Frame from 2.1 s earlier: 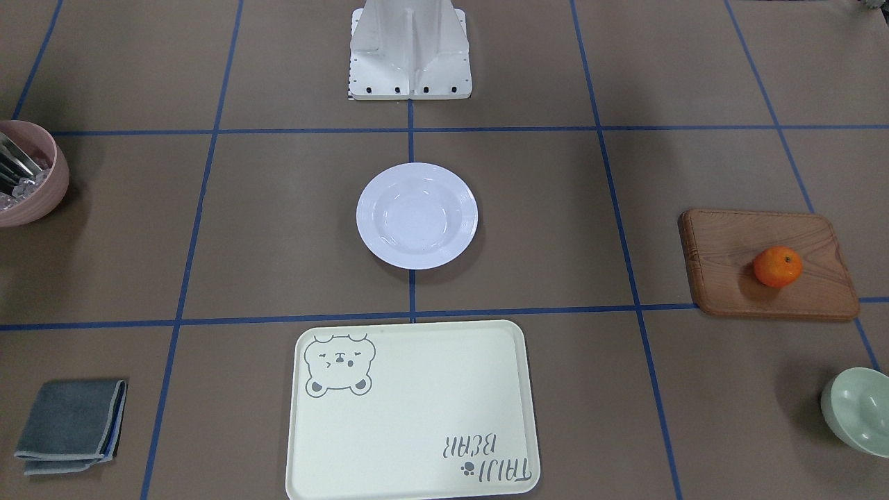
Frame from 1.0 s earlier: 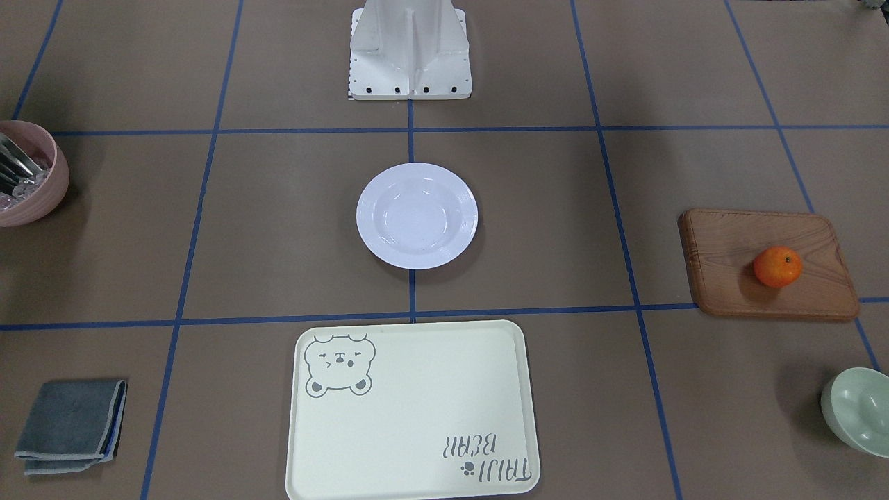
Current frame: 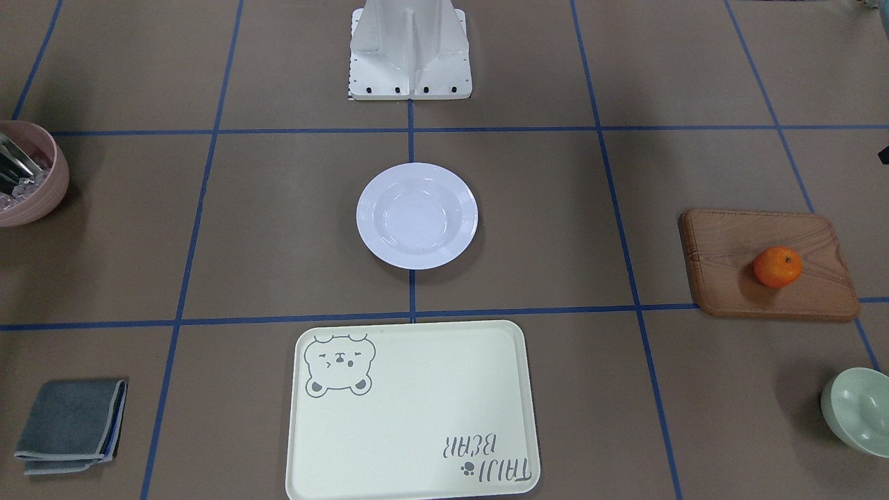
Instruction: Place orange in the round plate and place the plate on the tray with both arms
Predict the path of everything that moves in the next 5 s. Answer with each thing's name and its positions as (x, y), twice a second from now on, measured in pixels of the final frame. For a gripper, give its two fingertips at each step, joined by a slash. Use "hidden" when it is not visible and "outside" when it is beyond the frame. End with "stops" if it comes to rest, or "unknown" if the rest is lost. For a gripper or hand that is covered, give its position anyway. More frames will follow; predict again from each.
orange: (778, 267) (778, 267) (778, 267) (778, 267) (778, 267) (778, 267) (778, 267) (752, 270) (655, 276) (529, 252) (459, 228)
robot's left gripper: outside/(883, 162) outside/(862, 208) (859, 246)/(810, 241) (825, 260)/(777, 256) (809, 266)/(762, 262) (803, 271)/(756, 266) (797, 272)/(751, 267) (775, 278)/(739, 275) (661, 275)/(628, 279) (516, 238)/(482, 248) (443, 205)/(408, 213)
robot's right gripper: outside outside outside outside outside (2, 189)/outside (4, 190)/outside (5, 190)/outside (26, 192)/outside (118, 189)/(66, 209) (212, 181)/(167, 197)

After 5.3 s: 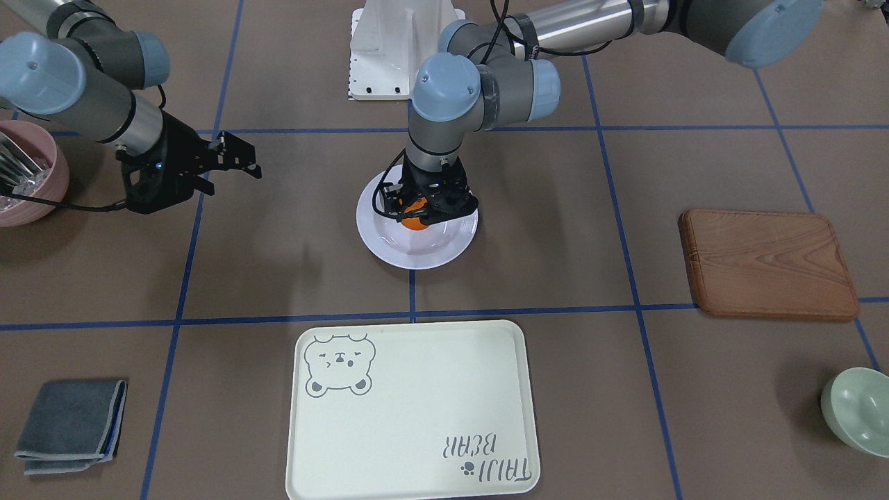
robot's left gripper: (435, 208)/(400, 216) (437, 214)/(403, 222) (437, 215)/(403, 223) (442, 212)/(397, 222) (460, 206)/(415, 214) (486, 206)/(439, 213) (507, 205)/(460, 211) (512, 201)/(465, 207) stops
robot's right gripper: (257, 175)/(213, 192) (306, 179)/(262, 194) (321, 187)/(282, 202) (339, 195)/(303, 205) (364, 192)/(336, 200) (375, 183)/(352, 190) (374, 186)/(353, 193) (379, 176)/(361, 187) (379, 179)/(360, 192) (379, 186)/(360, 199) (382, 195)/(365, 205)

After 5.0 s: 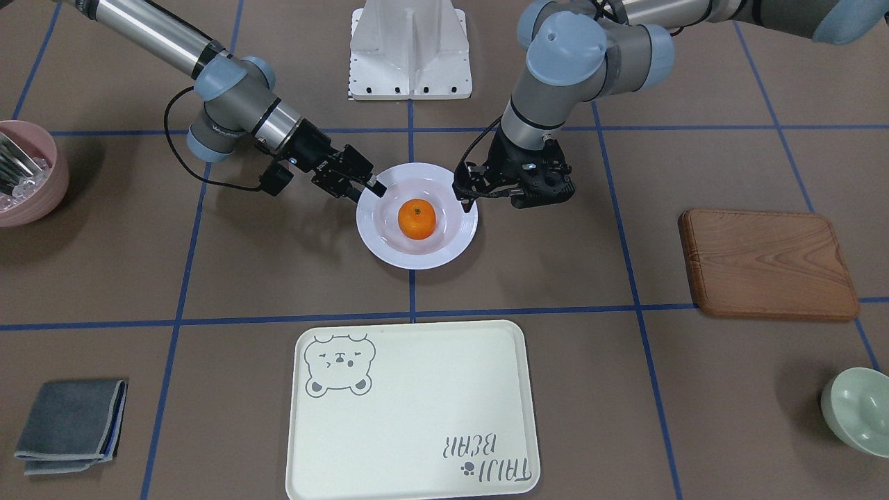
orange: (417, 219) (427, 222) (438, 225) (442, 239) (434, 303) (426, 367) (419, 422) stops
white round plate: (417, 215) (421, 216) (426, 216) (427, 229) (424, 289) (420, 350) (417, 403) stops
robot's left gripper: (514, 201)/(467, 208) (513, 201)/(467, 207) (514, 199)/(466, 204) (516, 196)/(468, 202) (517, 195)/(469, 201) (517, 193)/(469, 198) (516, 193)/(468, 198) (527, 196)/(479, 201) (588, 203)/(540, 204) (684, 201)/(633, 199) (803, 195)/(746, 188)
robot's right gripper: (383, 195)/(366, 205) (389, 200)/(379, 206) (388, 199)/(387, 200) (380, 207)/(379, 208) (380, 284)/(380, 284) (387, 349)/(387, 348) (396, 351)/(394, 346) (365, 310)/(353, 301) (254, 301)/(233, 294) (56, 293)/(18, 297) outside

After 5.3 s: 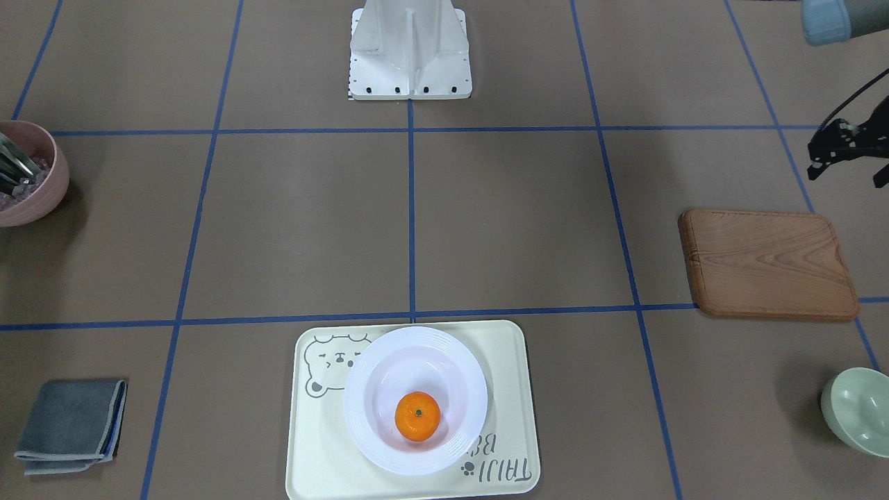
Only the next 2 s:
robot's left gripper: (870, 185)/(810, 177) outside/(872, 168) outside/(886, 164) outside/(887, 162) outside/(885, 155)

